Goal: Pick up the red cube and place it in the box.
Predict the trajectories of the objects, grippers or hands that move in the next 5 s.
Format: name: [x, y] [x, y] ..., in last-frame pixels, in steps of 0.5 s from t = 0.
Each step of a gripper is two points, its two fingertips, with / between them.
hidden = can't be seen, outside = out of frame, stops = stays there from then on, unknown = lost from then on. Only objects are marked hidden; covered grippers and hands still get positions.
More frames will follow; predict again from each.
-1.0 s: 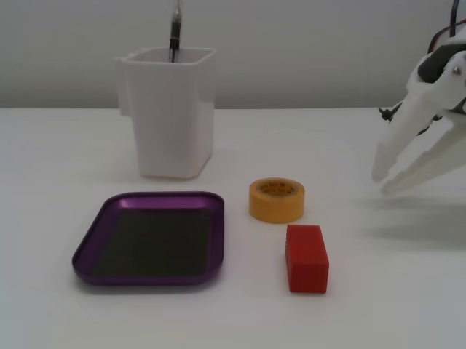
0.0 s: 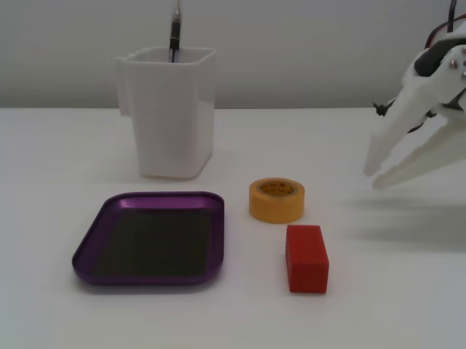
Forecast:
red block: [307, 259] [307, 259] [307, 259] [301, 259] [292, 239] [289, 191] [275, 159] [214, 186] [165, 206] [166, 207] [161, 215]
gripper: [371, 185]/[370, 185] [347, 88]/[346, 88] [336, 208]/[303, 200] [339, 262]/[296, 259] [317, 276]/[279, 272] [315, 272]/[304, 271] [256, 155]/[245, 150] [167, 207]/[157, 202] [167, 222]/[158, 218] [167, 223]/[158, 219] [174, 226]/[159, 220]

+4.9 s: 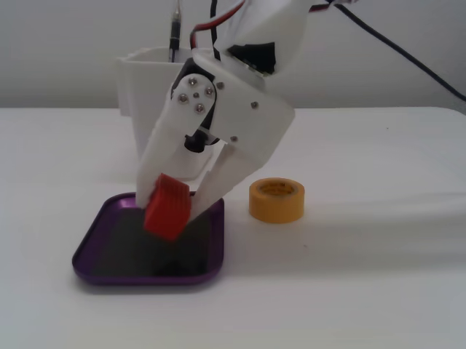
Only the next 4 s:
red block: [167, 207] [143, 238] stops
gripper: [168, 223]/[158, 219] [191, 233]/[167, 225] [220, 44]/[192, 20] [372, 12]/outside [408, 127]/[395, 106] [418, 206]/[401, 195] [428, 228]/[424, 226] [435, 241]/[434, 241] [437, 243]/[437, 243]

